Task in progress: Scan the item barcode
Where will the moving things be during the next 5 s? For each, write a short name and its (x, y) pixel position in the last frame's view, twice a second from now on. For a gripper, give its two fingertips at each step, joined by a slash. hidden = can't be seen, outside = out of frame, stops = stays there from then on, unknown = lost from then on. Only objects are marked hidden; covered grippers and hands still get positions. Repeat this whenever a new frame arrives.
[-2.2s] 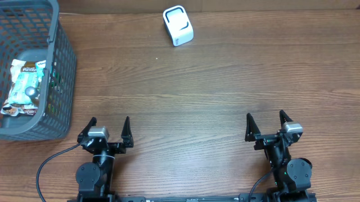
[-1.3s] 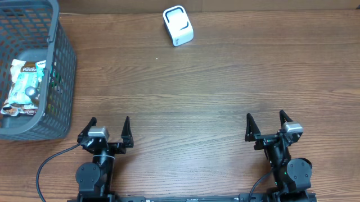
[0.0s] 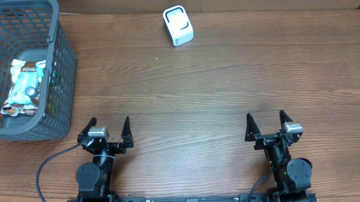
robot's left gripper: (97, 118)/(126, 118) (97, 118)/(126, 118) (97, 118)/(126, 118) (97, 118)/(126, 118) (97, 118)/(126, 118) (97, 118)/(126, 118) (97, 118)/(126, 118) (97, 118)/(126, 118) (97, 118)/(126, 118) (92, 115)/(123, 114) (61, 115)/(103, 116)

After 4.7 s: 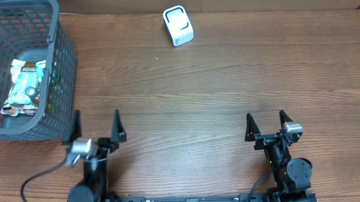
robot's left gripper: (81, 110)/(115, 110) (41, 123)/(92, 123) (21, 112)/(81, 113) (59, 69)/(103, 75) (71, 62)/(111, 68) (5, 59)/(52, 53) outside/(17, 64) outside/(28, 80) (17, 99)/(47, 90) (31, 99)/(47, 94) (29, 99)/(48, 92)

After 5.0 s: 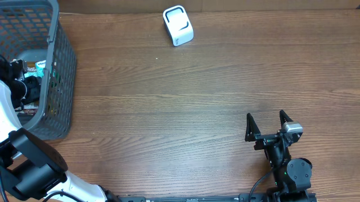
yellow bottle with silver cap: hidden hidden (35, 95) (31, 91) hidden hidden hidden hidden (186, 83) (213, 93) (217, 97)
robot's left gripper: (29, 99)/(48, 92) (35, 100)/(49, 94) (36, 97)/(45, 94) (26, 89)/(35, 86) (13, 77)/(22, 73) outside (41, 31)/(52, 30) (126, 55)/(136, 56) (183, 76)/(191, 79) (214, 88)/(221, 92) (215, 89)/(222, 93)

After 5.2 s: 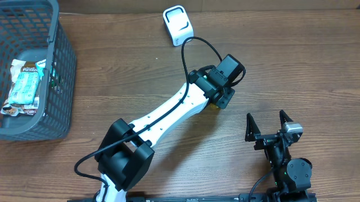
robot's left gripper: (214, 90)/(223, 95) (207, 86)/(231, 100) (191, 50)/(220, 60) (138, 57)/(168, 59) (134, 56)/(163, 58) (134, 56)/(163, 58) (134, 56)/(163, 58) (134, 56)/(164, 57) (146, 47)/(147, 47) (60, 30)/(65, 29) (20, 52)/(30, 46)

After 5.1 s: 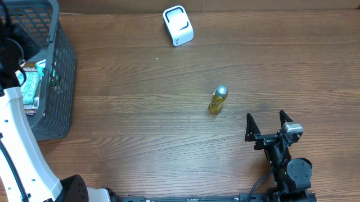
robot's left gripper: (7, 52)/(21, 43) outside/(6, 38) (5, 73)/(31, 52) (33, 83)/(52, 68) (37, 82)/(52, 70) (43, 81)/(56, 72) (41, 80)/(56, 70) (41, 79)/(55, 69) (43, 78)/(54, 71) (45, 82)/(56, 75) (37, 84)/(59, 69)

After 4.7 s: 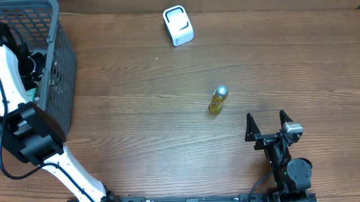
small teal tissue pack: hidden hidden hidden hidden (31, 40) (97, 38) (156, 59) (169, 76) (182, 92) (188, 101) (191, 104)
robot's left gripper: (40, 85)/(59, 72) (40, 86)/(61, 72) (47, 86)/(61, 77) (31, 67)/(45, 58) (4, 37)/(22, 26) (64, 14)/(84, 7) (150, 57)/(168, 56) (173, 79)/(189, 81) (177, 87)/(192, 88) (180, 94)/(195, 94) (183, 100)/(200, 100)

